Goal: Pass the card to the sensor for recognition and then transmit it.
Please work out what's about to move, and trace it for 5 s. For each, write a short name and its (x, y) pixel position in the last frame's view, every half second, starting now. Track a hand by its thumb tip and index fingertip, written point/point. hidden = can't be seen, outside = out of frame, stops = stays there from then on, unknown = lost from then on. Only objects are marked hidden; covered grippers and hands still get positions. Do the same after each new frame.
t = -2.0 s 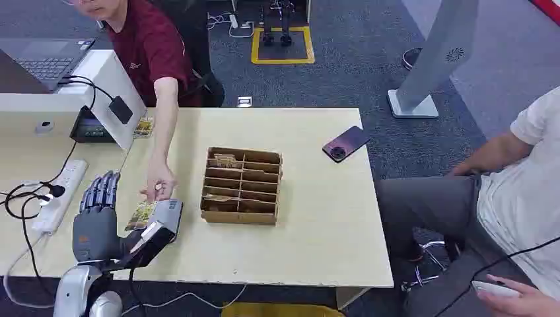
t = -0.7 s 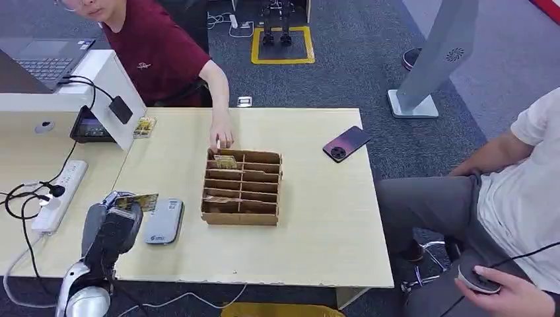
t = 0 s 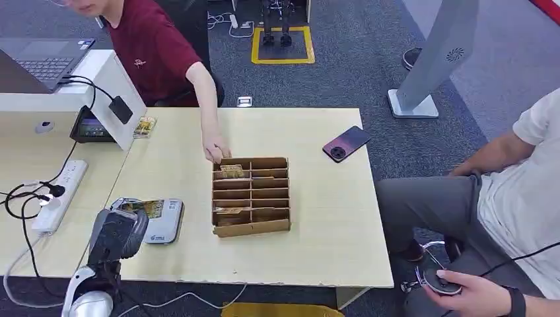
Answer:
yellow printed card: (143, 209) (134, 207) (133, 209) (132, 211) (138, 215) (142, 219) (141, 222) (141, 222) (140, 222) (148, 224) (160, 229)
grey card reader: (164, 221) (164, 221) (164, 221) (164, 221) (164, 221) (164, 221) (164, 221) (164, 222) (164, 222) (175, 220) (194, 215)
white handheld controller: (443, 281) (430, 290) (432, 289) (435, 287) (434, 284) (431, 288) (431, 286) (435, 275) (439, 264) (449, 251) (463, 236)
robot hand: (142, 211)/(135, 201) (134, 207)/(127, 201) (134, 209)/(126, 203) (134, 211)/(126, 205) (140, 216)/(130, 209) (143, 221)/(132, 215) (141, 222)/(132, 216) (141, 222)/(132, 215) (140, 221)/(131, 214) (147, 223)/(139, 217) (158, 228)/(151, 221)
middle human hand: (210, 159)/(219, 162) (218, 158)/(228, 158) (216, 155)/(226, 157) (214, 151)/(224, 155) (213, 150)/(224, 155) (213, 149)/(223, 155) (213, 149)/(222, 155) stops
human hand on the left: outside outside outside (118, 49)/(115, 53) (120, 44)/(113, 49) (121, 46)/(114, 50) (122, 45)/(115, 50) (122, 46)/(115, 51) (122, 47)/(116, 52) (123, 52)/(118, 57) (124, 60)/(121, 65)
human hand on the right: (437, 272)/(423, 285) (423, 281)/(411, 296) (427, 280)/(414, 294) (430, 279)/(416, 292) (429, 277)/(414, 289) (425, 279)/(411, 295) (426, 276)/(412, 295) (431, 267)/(416, 282) (436, 257)/(421, 270) (449, 242)/(429, 252) (468, 224)/(440, 231)

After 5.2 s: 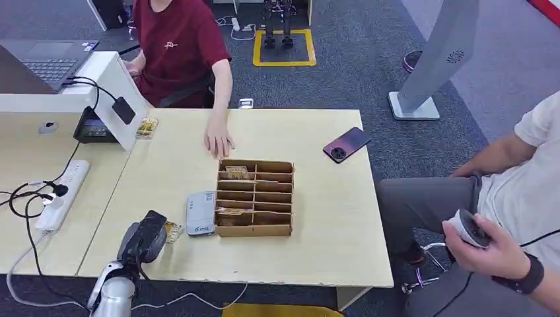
yellow printed card: (165, 230) (136, 195) (87, 138) (102, 124) (116, 109) (130, 100) (140, 111) (148, 121) (146, 123) stops
grey card reader: (201, 213) (196, 214) (187, 217) (185, 217) stops
white handheld controller: (469, 230) (461, 216) (451, 206) (434, 196) (418, 186) (404, 179) hidden hidden hidden (543, 215) (523, 215)
robot hand: (163, 229)/(156, 223) (135, 195)/(126, 193) (89, 140)/(77, 143) (103, 126)/(94, 124) (117, 113)/(110, 106) (130, 106)/(126, 91) (144, 129)/(141, 88) (158, 152)/(155, 92) (172, 178)/(167, 121) (185, 203)/(179, 148) (196, 226)/(194, 171)
middle human hand: (207, 150)/(213, 158) (187, 171)/(192, 180) (172, 188)/(178, 198) (160, 155)/(162, 163) (147, 121)/(145, 128) (139, 96)/(133, 102) (147, 104)/(143, 110) (150, 104)/(147, 111) (133, 77)/(129, 80) (120, 54)/(115, 55) (122, 51)/(115, 54)
human hand on the left: (125, 63)/(123, 68) outside outside outside outside (122, 67)/(121, 73) (122, 66)/(121, 72) (122, 64)/(120, 68) (118, 53)/(114, 56) (116, 44)/(109, 46) (117, 42)/(109, 46)
human hand on the right: (475, 216)/(444, 222) (462, 200)/(435, 209) (447, 190)/(426, 201) (433, 185)/(411, 191) (420, 179)/(396, 182) (418, 178)/(396, 180) (464, 190)/(457, 201) (504, 200)/(509, 219) (519, 203)/(523, 222) (528, 205)/(529, 223) (516, 207)/(507, 217)

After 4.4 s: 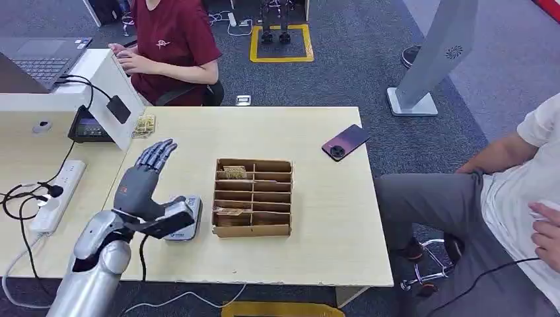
white handheld controller: (547, 215) (527, 215) (506, 215) (488, 215) (477, 218) (472, 220) (470, 221) (468, 223) (467, 223) (466, 222) (465, 218)
robot hand: (183, 199)/(176, 144) (194, 221)/(191, 166) (205, 244)/(206, 189) (217, 261)/(221, 207) (228, 257)/(234, 204) (229, 250)/(233, 197) (224, 241)/(224, 189) (218, 232)/(215, 180) stops
middle human hand: (120, 55)/(115, 55) (122, 52)/(115, 54) (124, 48)/(115, 53) (125, 46)/(115, 52) (126, 47)/(115, 52) (125, 47)/(115, 52) (124, 45)/(114, 50) (124, 44)/(113, 48) (124, 45)/(114, 50) stops
human hand on the right: (530, 205)/(534, 224) (518, 207)/(512, 219) (507, 209)/(489, 213) (495, 211)/(469, 209) (488, 213)/(458, 212) (483, 214)/(452, 214) (481, 216)/(451, 216) (479, 217)/(449, 218) (477, 217)/(448, 218) (476, 216)/(447, 217) (474, 213)/(446, 213)

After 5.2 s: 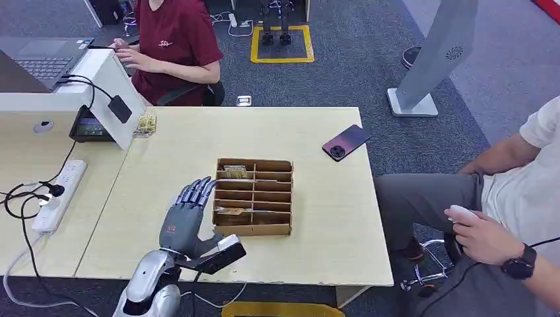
cardboard divider box: (254, 198) (254, 198) (254, 198) (254, 198) (254, 198) (254, 198) (254, 198) (254, 198) (252, 203) (250, 210) (251, 211)
yellow printed card: (235, 173) (235, 173) (235, 173) (235, 173) (235, 173) (235, 173) (235, 173) (235, 173) (232, 178) (228, 187) (229, 188)
white handheld controller: (464, 217) (463, 209) (460, 208) (457, 207) (456, 206) (456, 205) (455, 207) (456, 207) (457, 208) (458, 209) hidden
robot hand: (220, 234)/(216, 180) (225, 238)/(219, 186) (227, 237)/(221, 183) (230, 235)/(224, 180) (230, 235)/(224, 180) (231, 235)/(225, 180) (239, 234)/(235, 181) (237, 228)/(236, 191) (236, 222)/(236, 201) (236, 217)/(236, 209) (216, 189)/(216, 181)
human hand on the right: (473, 211)/(444, 211) (473, 205)/(444, 204) (471, 204)/(442, 203) (469, 203)/(441, 202) (468, 202)/(440, 201) (468, 202)/(439, 201) (467, 204)/(441, 204) (468, 205)/(442, 204) (468, 205)/(443, 205) (467, 205)/(444, 206) outside

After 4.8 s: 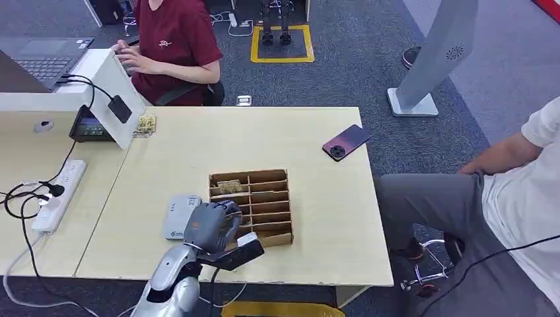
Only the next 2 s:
yellow printed card: hidden hidden (134, 81) (134, 95) (143, 109)
white handheld controller: hidden hidden (425, 186) (403, 191) (408, 193)
robot hand: (238, 217)/(238, 210) (183, 146)/(184, 137) (128, 75)/(130, 63) (138, 92)/(138, 82) (147, 111)/(143, 103)
middle human hand: (125, 50)/(116, 55) (133, 53)/(126, 59) (140, 57)/(136, 63) (150, 86)/(161, 95) (152, 108)/(155, 114)
human hand on the left: (121, 41)/(110, 47) (122, 46)/(112, 50) (123, 50)/(115, 53) (121, 54)/(115, 57) (107, 43)/(96, 43)
human hand on the right: outside outside (435, 178)/(407, 187) (415, 184)/(387, 193) (422, 187)/(390, 191)

